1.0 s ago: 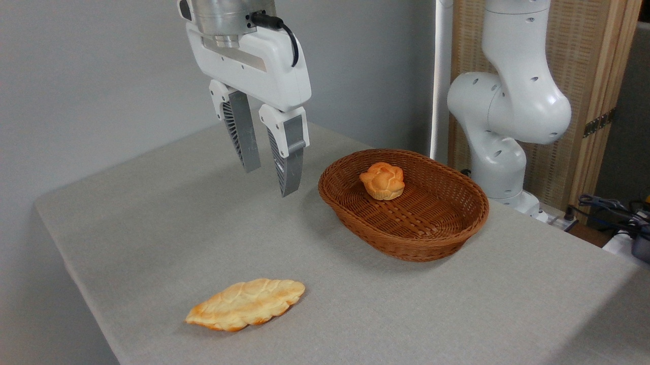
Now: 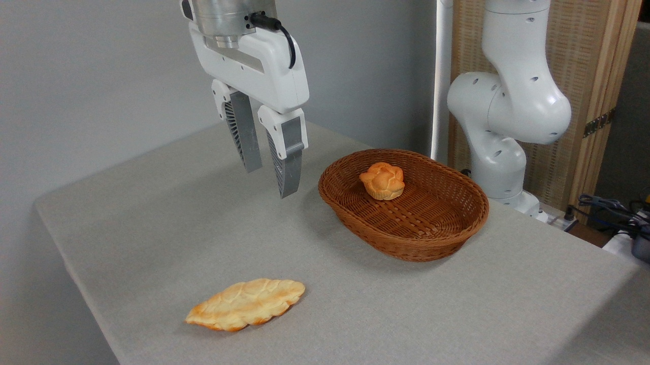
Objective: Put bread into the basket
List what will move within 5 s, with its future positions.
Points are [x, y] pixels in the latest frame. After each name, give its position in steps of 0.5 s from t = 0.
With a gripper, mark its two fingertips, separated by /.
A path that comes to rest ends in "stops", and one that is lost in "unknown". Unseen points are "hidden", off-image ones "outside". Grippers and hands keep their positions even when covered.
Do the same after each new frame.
long pale leaf-shaped bread: [246, 304] [246, 304] [246, 304] [246, 304] [243, 305] [284, 249] [325, 193] [362, 149] [383, 154] [388, 179] [394, 205]
robot gripper: [254, 169]/[288, 195] [255, 216]/[281, 245] [256, 264]/[274, 296] [258, 285]/[270, 316] [250, 293]/[260, 324] [288, 237]/[301, 263] [326, 180]/[342, 201] [361, 136]/[379, 152] [383, 143]/[401, 159] [376, 136]/[400, 159] [369, 129]/[398, 158]

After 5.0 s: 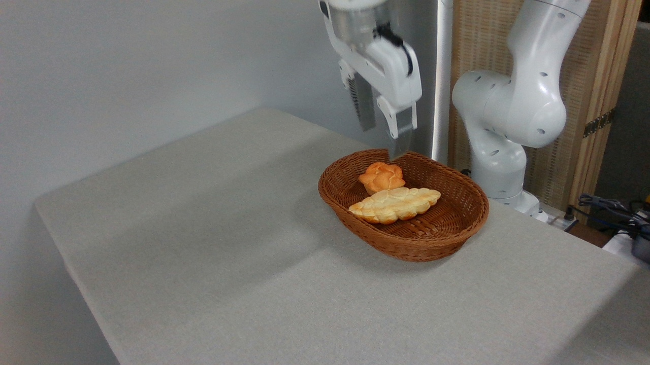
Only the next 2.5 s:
robot gripper: [369, 129]/[398, 158] [275, 150]/[308, 177] [249, 160]/[283, 185] [245, 169]/[280, 194] stops

